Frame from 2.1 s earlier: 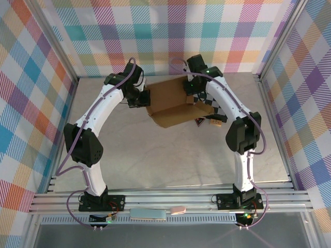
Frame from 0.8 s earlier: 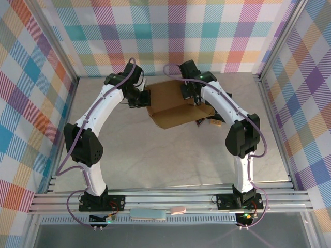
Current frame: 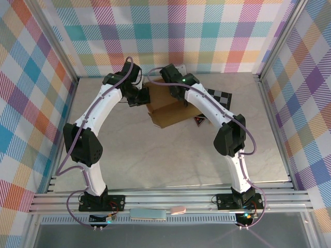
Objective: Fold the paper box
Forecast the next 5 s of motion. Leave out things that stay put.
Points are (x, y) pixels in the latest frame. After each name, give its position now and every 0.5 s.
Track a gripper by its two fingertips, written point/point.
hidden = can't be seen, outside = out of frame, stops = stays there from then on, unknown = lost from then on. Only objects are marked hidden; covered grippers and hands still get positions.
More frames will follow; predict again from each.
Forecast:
brown cardboard box: (173, 100) (175, 100) (176, 100) (176, 100) (177, 100) (177, 101) (177, 102) (178, 100) (178, 96) stops
robot's right gripper: (191, 85)/(191, 85) (189, 89)/(197, 88) (186, 88)/(197, 87) (193, 78)/(204, 81) (199, 86)/(205, 88) (189, 91)/(194, 91) (188, 95)/(192, 93) (190, 93)/(192, 92) (192, 87)/(195, 86) (193, 86)/(193, 86) (192, 90)/(192, 90)

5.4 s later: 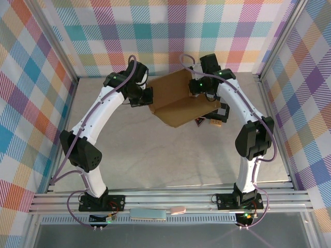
brown cardboard box: (181, 98) (182, 97) (183, 96) (182, 96) (182, 96) (182, 98) (181, 103) (176, 112) (169, 121) (163, 129) (163, 128)
robot's left gripper: (150, 103)/(150, 102) (150, 102)/(151, 102) (152, 101)/(153, 101) (154, 101)/(155, 101) (151, 103)/(152, 103) (152, 102)/(152, 102) (151, 103)/(152, 103) (148, 117)/(149, 117) (146, 121)/(147, 121) stops
robot's right gripper: (191, 89)/(192, 88) (191, 84)/(197, 82) (194, 81)/(194, 81) (197, 81)/(197, 81) (189, 84)/(191, 84) (187, 80)/(195, 79) (194, 86)/(194, 85) (191, 107)/(191, 107) (188, 115)/(188, 115) stops

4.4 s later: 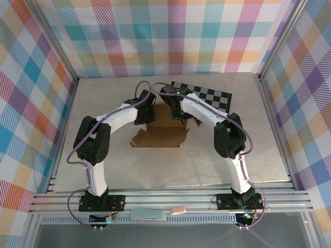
robot's left gripper: (146, 120)/(146, 120) (146, 119)/(146, 119) (141, 119)/(147, 118) (144, 119)/(149, 118) (145, 116)/(151, 115) (144, 118)/(147, 117) (147, 120)/(147, 120) (142, 122)/(148, 122) (131, 106)/(144, 101) (116, 97)/(129, 90) (113, 104)/(125, 98)
robot's right gripper: (186, 115)/(187, 115) (187, 115)/(188, 115) (188, 116)/(188, 116) (188, 117)/(189, 117) (188, 119)/(189, 119) (188, 119)/(189, 119) (188, 120)/(189, 120) (188, 119)/(188, 119) (186, 121)/(187, 121) (183, 130)/(184, 130) (173, 144)/(173, 144)

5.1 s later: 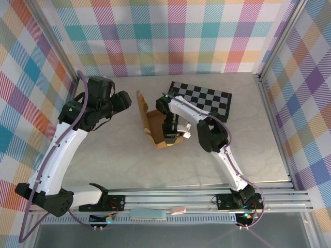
brown cardboard box: (158, 126) (150, 120) (149, 119) (148, 119) (148, 119) (149, 117) (157, 113) (179, 112) (178, 128) (179, 137) (181, 138)
robot's left gripper: (113, 105)/(126, 99) (113, 112)/(126, 107) (117, 112)/(130, 107) (107, 119)/(119, 115) (102, 130)/(113, 127) (99, 132)/(111, 129) (97, 133)/(109, 130) (100, 134)/(112, 131) (105, 136)/(116, 134) (115, 141)/(126, 138) (128, 133)/(139, 131)
robot's right gripper: (170, 145)/(170, 145) (157, 143)/(159, 148) (160, 124)/(163, 135) (142, 106)/(154, 110) (129, 109)/(138, 109) (131, 108)/(131, 108) (143, 91)/(143, 91) (177, 90)/(177, 90) (183, 111)/(183, 111) (178, 109)/(179, 115) (182, 96)/(190, 108)

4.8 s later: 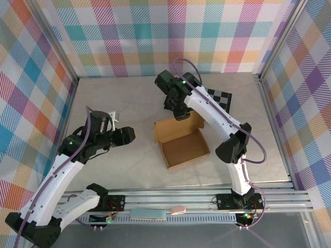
brown cardboard box: (181, 138) (181, 138) (181, 138) (181, 138) (179, 134) (174, 126) (169, 118) (167, 118) (167, 125) (167, 132) (168, 133)
robot's left gripper: (122, 136)/(133, 134) (142, 130)/(153, 131) (147, 133)/(158, 135) (151, 133)/(157, 134) (155, 129)/(158, 129) (154, 120)/(155, 120) (148, 101)/(148, 101) (145, 107)/(145, 107) (145, 114)/(145, 114) (145, 122)/(145, 122) (145, 126)/(146, 126)
robot's right gripper: (178, 104)/(182, 115) (202, 89)/(215, 96) (205, 115)/(216, 114) (201, 118)/(209, 117) (200, 119)/(202, 118) (199, 117)/(199, 117) (190, 104)/(190, 104) (185, 109)/(185, 109) (186, 115)/(186, 115) (187, 121)/(187, 121) (188, 125)/(188, 125)

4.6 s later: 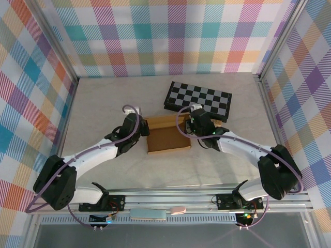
robot's left gripper: (145, 123)/(145, 123) (146, 127)/(146, 127) (147, 131)/(147, 131) (147, 131)/(148, 131) (148, 131)/(148, 131) (149, 131)/(149, 131) (149, 131)/(149, 131) (142, 141)/(150, 139) (132, 139)/(141, 134) (138, 139)/(145, 132) (143, 137)/(150, 132)
robot's right gripper: (187, 122)/(187, 122) (188, 125)/(188, 125) (188, 131)/(193, 131) (192, 126)/(201, 130) (184, 117)/(187, 126) (179, 118)/(180, 125) (178, 121)/(178, 122) (179, 128)/(179, 128) (179, 129)/(179, 129) (181, 136)/(182, 138) (187, 122)/(197, 133)

